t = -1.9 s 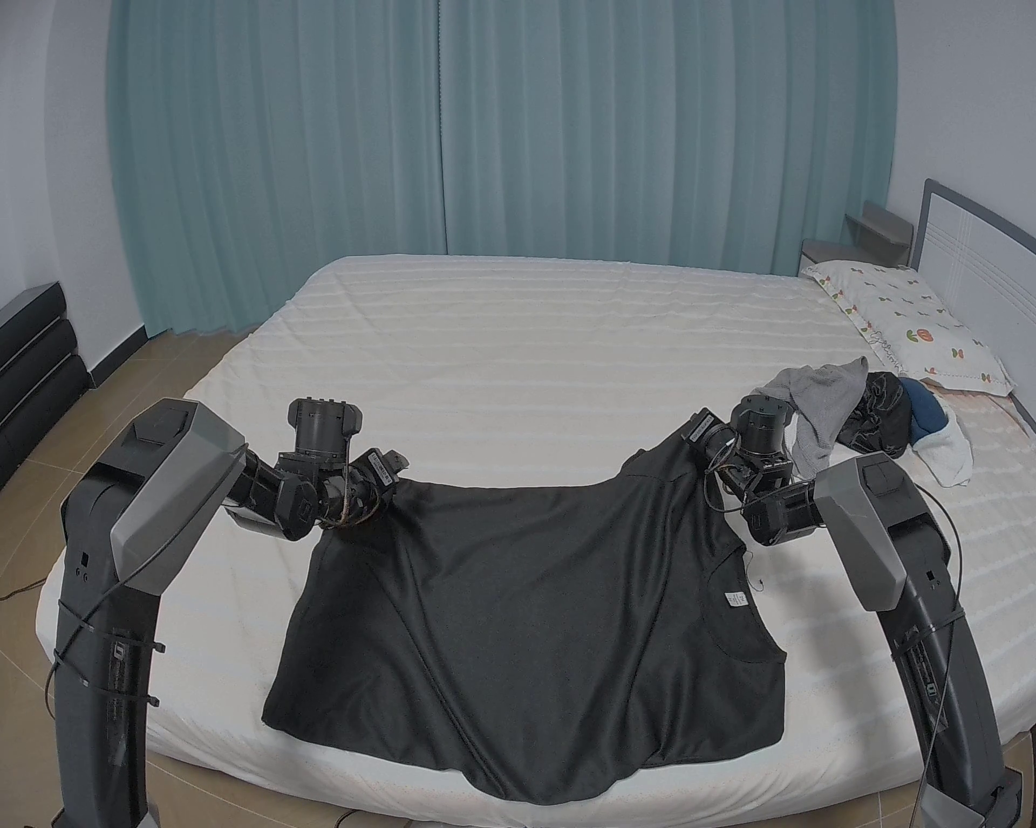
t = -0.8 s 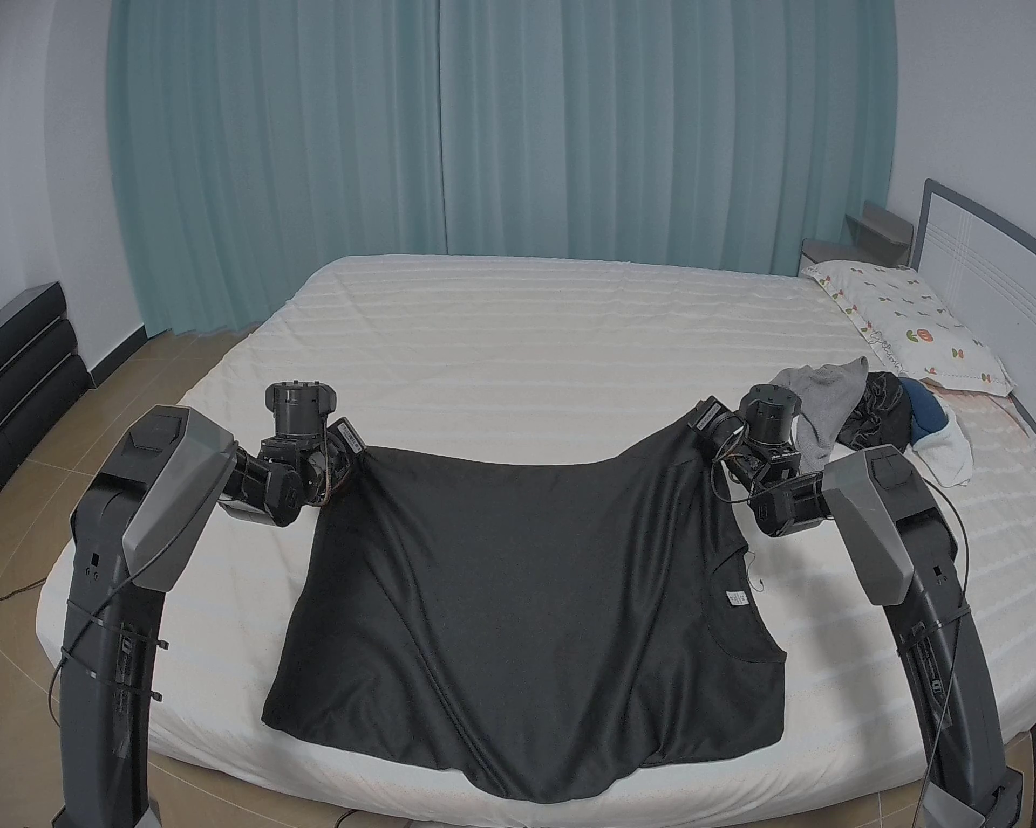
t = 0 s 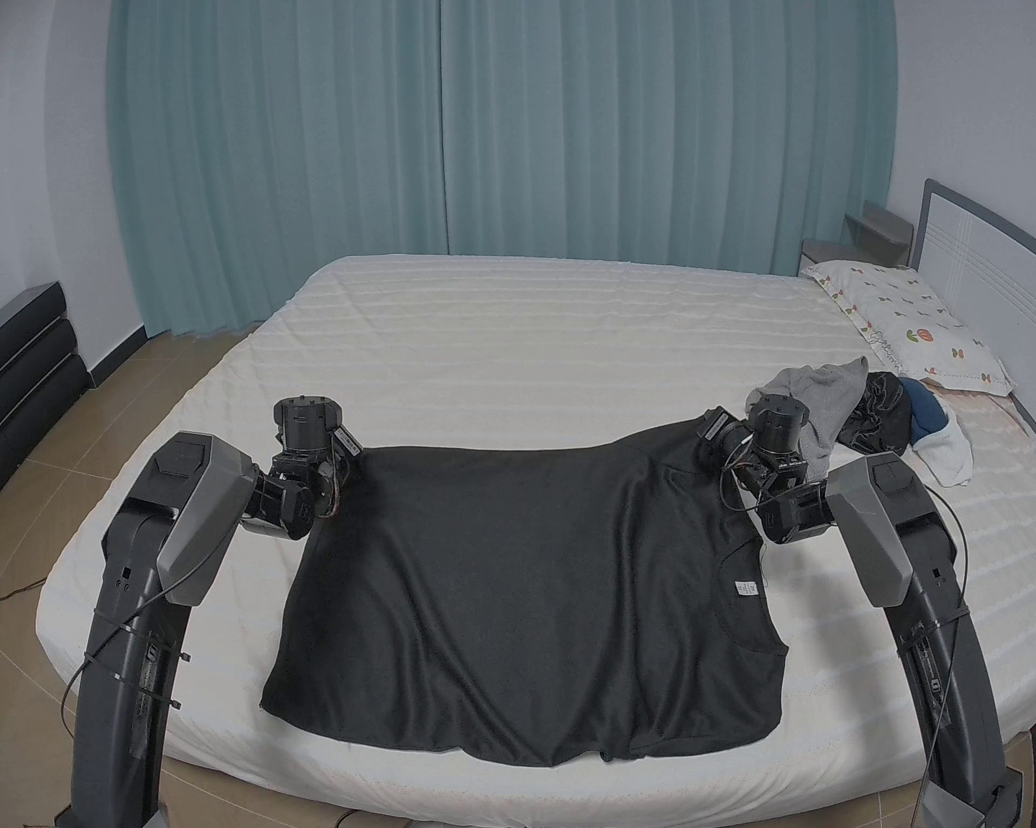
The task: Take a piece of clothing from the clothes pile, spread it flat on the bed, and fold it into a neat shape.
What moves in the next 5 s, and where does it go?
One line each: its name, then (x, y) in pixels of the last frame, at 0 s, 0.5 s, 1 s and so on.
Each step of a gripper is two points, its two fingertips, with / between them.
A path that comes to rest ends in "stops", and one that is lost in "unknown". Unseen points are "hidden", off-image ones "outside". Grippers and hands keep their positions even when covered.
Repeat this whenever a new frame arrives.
black T-shirt: (533, 594) (534, 600) (534, 602) (533, 587) (531, 569) (530, 550) (529, 547) (529, 547) (529, 541) (528, 535) (527, 528)
robot's left gripper: (326, 451)/(331, 448) (305, 492)/(350, 454) (286, 535)/(331, 490) (266, 620)/(308, 565) (261, 658)/(298, 599) (269, 647)/(305, 590) (287, 648)/(325, 599) (295, 636)/(297, 633) (273, 626)/(275, 623) (265, 611)/(268, 608) (259, 571)/(261, 568)
robot's right gripper: (713, 412)/(715, 414) (701, 414)/(738, 446) (741, 457)/(778, 497) (773, 554)/(809, 597) (772, 604)/(809, 643) (761, 616)/(800, 653) (757, 621)/(796, 658) (756, 608)/(794, 645) (741, 606)/(781, 641) (749, 595)/(751, 596) (740, 515)/(742, 517)

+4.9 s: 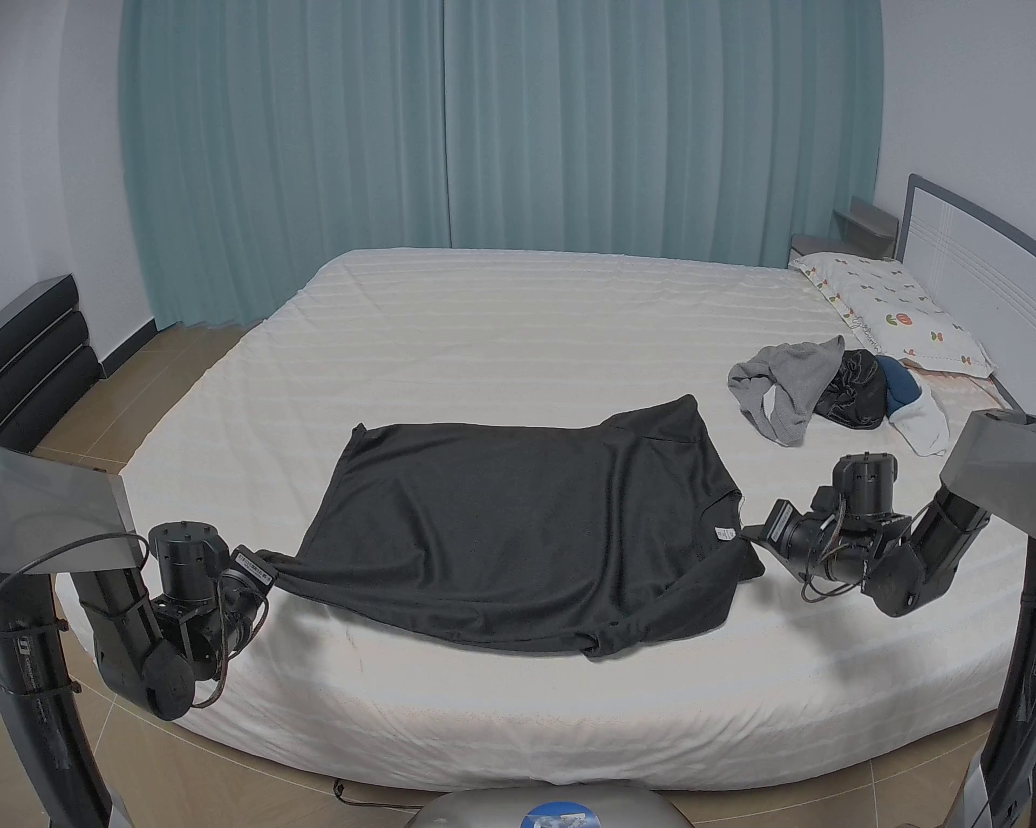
black T-shirt: (528, 530) (525, 518) (524, 515) (524, 516) (524, 516) (524, 516) (530, 524) (536, 548) (540, 563) stops
robot's left gripper: (258, 574)/(260, 571) (264, 572)/(266, 569) (270, 583)/(271, 580) (270, 592)/(272, 588) (270, 601)/(272, 597) (271, 601)/(272, 598) (269, 605)/(271, 602) (273, 644)/(275, 641) (277, 672)/(280, 670) (275, 685)/(279, 683) (276, 685)/(279, 683)
robot's right gripper: (744, 531)/(746, 533) (719, 467)/(721, 469) (688, 447)/(721, 490) (700, 507)/(734, 551) (661, 551)/(699, 587) (675, 571)/(679, 574) (726, 587)/(728, 589) (791, 642)/(793, 644) (803, 693)/(805, 694) (787, 718)/(799, 723) (773, 648)/(812, 669)

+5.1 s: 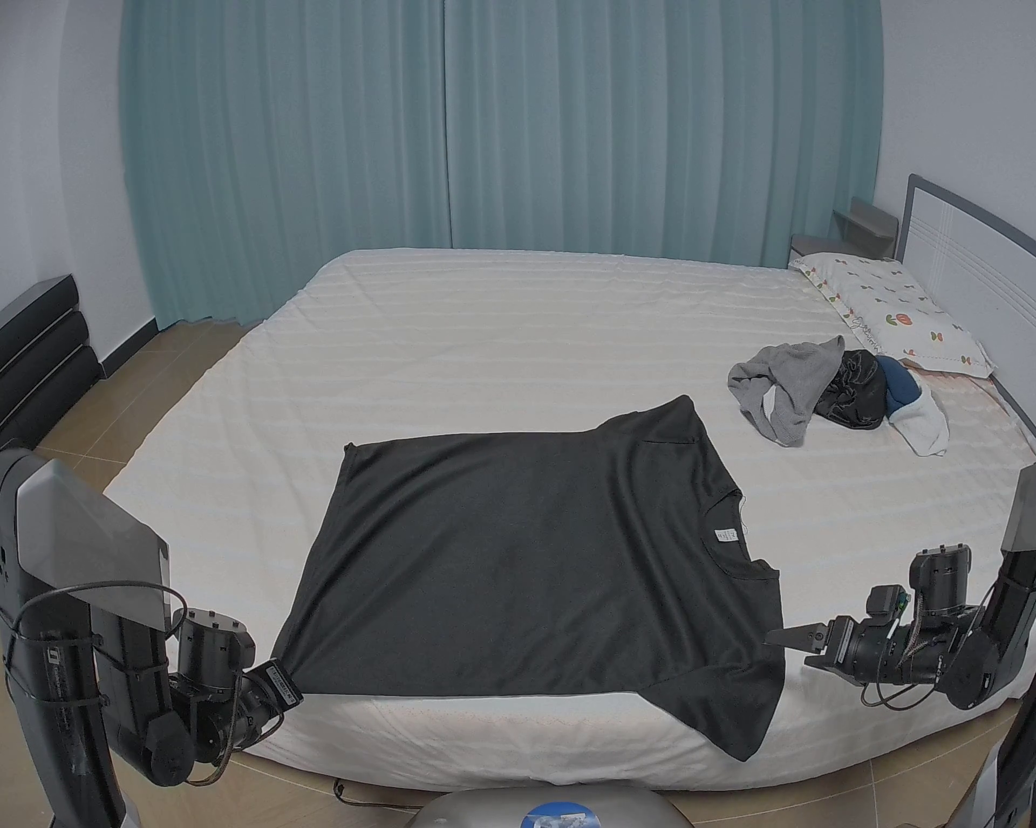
black T-shirt: (542, 571) (542, 571) (542, 560) (542, 548) (542, 548) (542, 548) (543, 549) (543, 552) (541, 559) (542, 570) (542, 576)
robot's left gripper: (276, 685)/(279, 683) (278, 680)/(282, 678) (277, 658)/(280, 656) (278, 643)/(281, 640) (279, 643)/(282, 640) (278, 643)/(280, 640) (277, 644)/(279, 641) (261, 643)/(265, 640) (246, 637)/(249, 635) (244, 652)/(248, 650) (250, 668)/(254, 667)
robot's right gripper: (769, 636)/(807, 659) (760, 639)/(774, 647) (775, 591)/(777, 594) (763, 549)/(766, 552) (753, 555)/(786, 593) (723, 630)/(762, 659) (742, 651)/(745, 653) (777, 659)/(779, 661) (806, 663)/(808, 664) (811, 710)/(814, 711) (804, 722)/(806, 722)

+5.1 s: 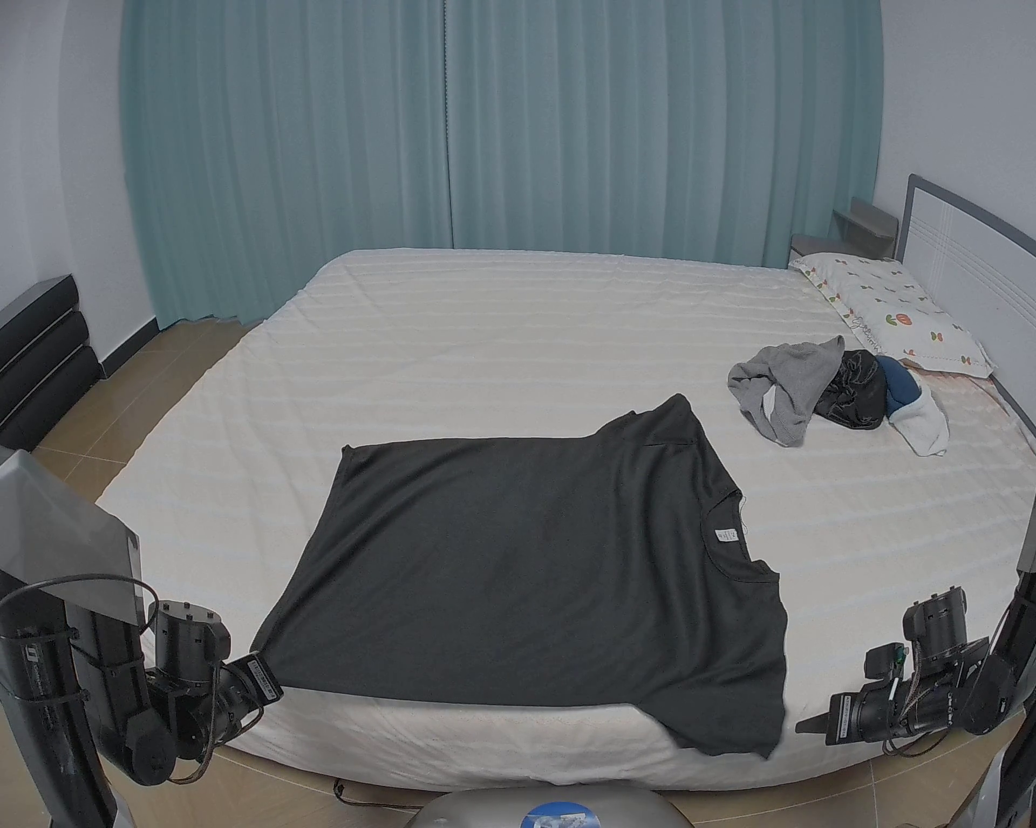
black T-shirt: (542, 577) (544, 581) (544, 581) (569, 584) (583, 602) (584, 621) stops
robot's left gripper: (252, 673)/(256, 671) (233, 677)/(294, 651) (229, 664)/(281, 629) (220, 656)/(264, 614) (234, 643)/(277, 599) (252, 586)/(295, 539) (306, 480)/(347, 431) (368, 483)/(408, 438) (363, 485)/(402, 441) (365, 487)/(397, 455) (370, 475)/(373, 473)
robot's right gripper: (800, 724)/(804, 724) (763, 687)/(813, 692) (758, 622)/(793, 657) (770, 584)/(797, 631) (767, 573)/(793, 621) (763, 580)/(790, 628) (762, 584)/(788, 631) (762, 593)/(788, 640) (758, 600)/(784, 646) stops

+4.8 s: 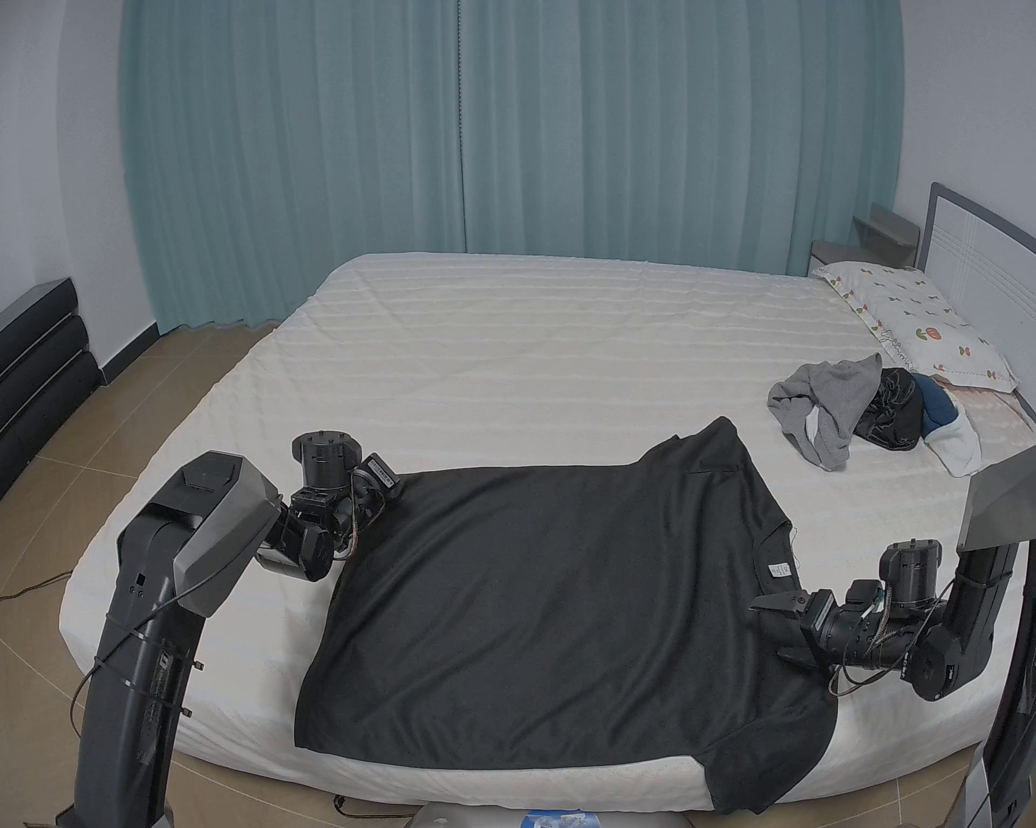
black T-shirt: (584, 621) (584, 621) (584, 621) (584, 621) (584, 621) (582, 618) (578, 615) (583, 619) (583, 619) (583, 619) (581, 597)
robot's left gripper: (379, 476)/(381, 474) (358, 465)/(360, 462) (346, 455)/(348, 453) (355, 483)/(389, 440) (364, 487)/(396, 445) (373, 464)/(375, 461) (358, 447)/(359, 445) (353, 443)/(355, 440) (343, 463)/(362, 436) (313, 490)/(345, 439) (287, 571)/(323, 512)
robot's right gripper: (754, 602)/(781, 648) (753, 605)/(780, 650) (753, 605)/(780, 651) (753, 606)/(780, 651) (753, 606)/(780, 651) (752, 605)/(779, 650) (752, 605)/(778, 650) (752, 604)/(778, 649) (752, 604)/(778, 649) (762, 593)/(788, 637) (793, 576)/(825, 614)

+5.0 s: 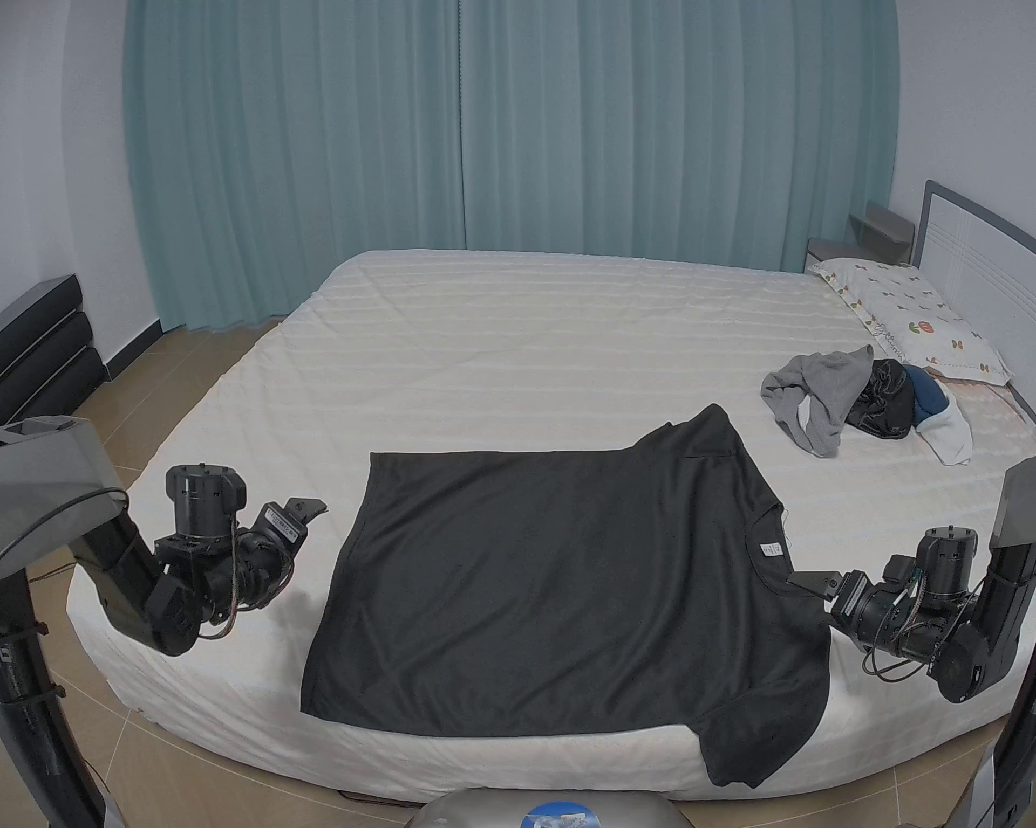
black T-shirt: (581, 597) (584, 564) stops
robot's left gripper: (287, 571)/(323, 512) (290, 607)/(324, 546) (295, 615)/(328, 554) (294, 617)/(327, 556) (299, 627)/(334, 567) (302, 640)/(341, 584) (309, 661)/(362, 632) (314, 663)/(369, 637) (333, 652)/(337, 651) (318, 651)/(321, 650) (308, 640)/(311, 638)
robot's right gripper: (793, 576)/(825, 614) (801, 583)/(839, 616) (786, 597)/(818, 623) (809, 622)/(811, 624) (816, 629)/(819, 631) (803, 615)/(840, 641) (810, 586)/(844, 621) (812, 581)/(845, 617) (812, 582)/(845, 618) (812, 584)/(845, 620) (806, 596)/(839, 631)

